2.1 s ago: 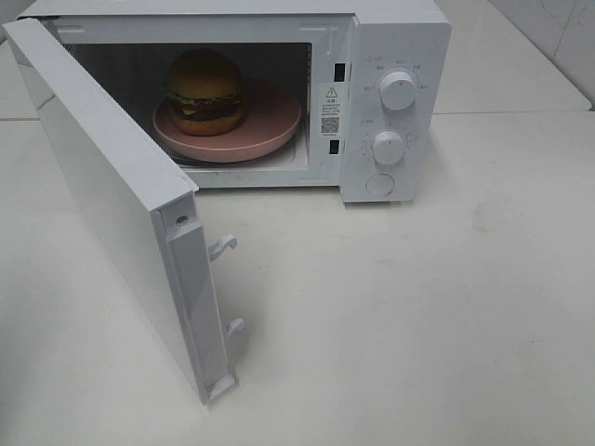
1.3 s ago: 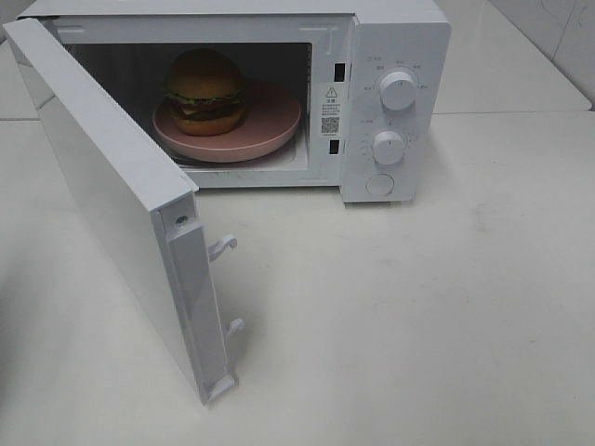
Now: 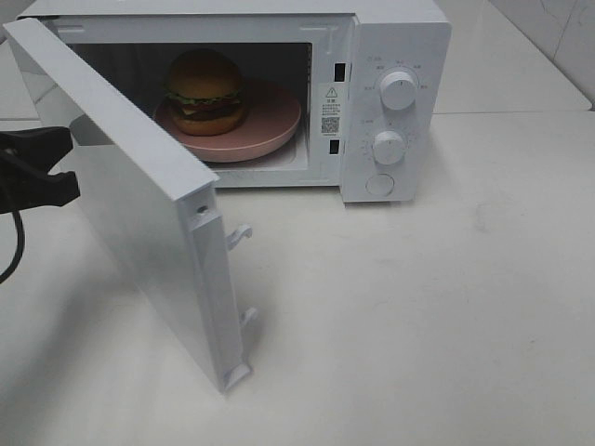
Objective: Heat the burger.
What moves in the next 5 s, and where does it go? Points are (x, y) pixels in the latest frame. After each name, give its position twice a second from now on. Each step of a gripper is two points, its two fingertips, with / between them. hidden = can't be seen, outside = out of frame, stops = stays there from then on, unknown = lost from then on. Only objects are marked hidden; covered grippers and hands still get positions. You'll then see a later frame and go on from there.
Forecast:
white microwave door: (137, 193) (163, 160) (189, 127) (195, 115) stops
left gripper: (68, 135)/(71, 142) (134, 114)/(138, 120) (201, 93)/(205, 98) (253, 84)/(258, 88) (274, 91)/(279, 95) (263, 132)/(265, 137) (242, 191)/(240, 200) (221, 251)/(215, 263) (99, 235)/(91, 248) outside outside

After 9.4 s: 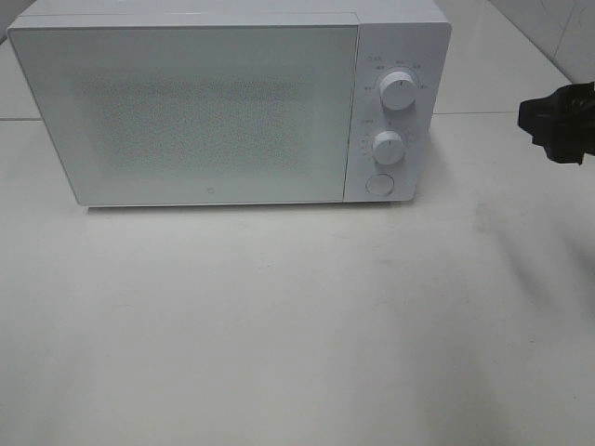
right gripper: (521, 119)/(523, 108) (506, 123)/(510, 111) (443, 145)/(449, 137) (411, 157)/(416, 151) (390, 162)/(396, 158) (383, 154)/(395, 154) (371, 145)/(405, 148) (362, 141)/(412, 145) (355, 148)/(411, 152) (353, 150)/(410, 153) (360, 144)/(409, 148)

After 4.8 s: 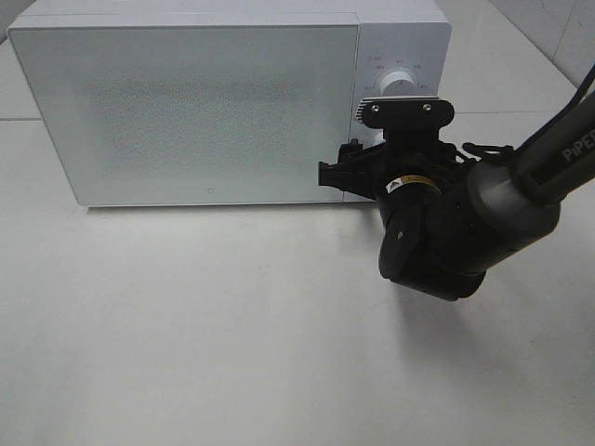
right gripper: (355, 145)/(411, 149) (366, 143)/(406, 147) (371, 142)/(403, 146) (373, 140)/(403, 149) (376, 137)/(400, 153) (379, 134)/(396, 158) (383, 132)/(392, 163) (388, 132)/(387, 163) (390, 130)/(384, 164) (388, 126)/(384, 168) (385, 122)/(384, 172)

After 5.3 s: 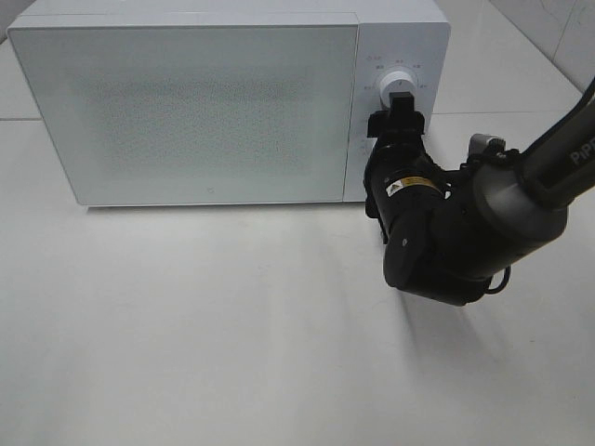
right gripper: (383, 119)/(384, 174) (373, 134)/(390, 172) (341, 201)/(352, 188) (377, 242)/(385, 223) (437, 294)/(439, 271) (511, 314)/(504, 298) (593, 321)/(591, 307) outside outside outside outside

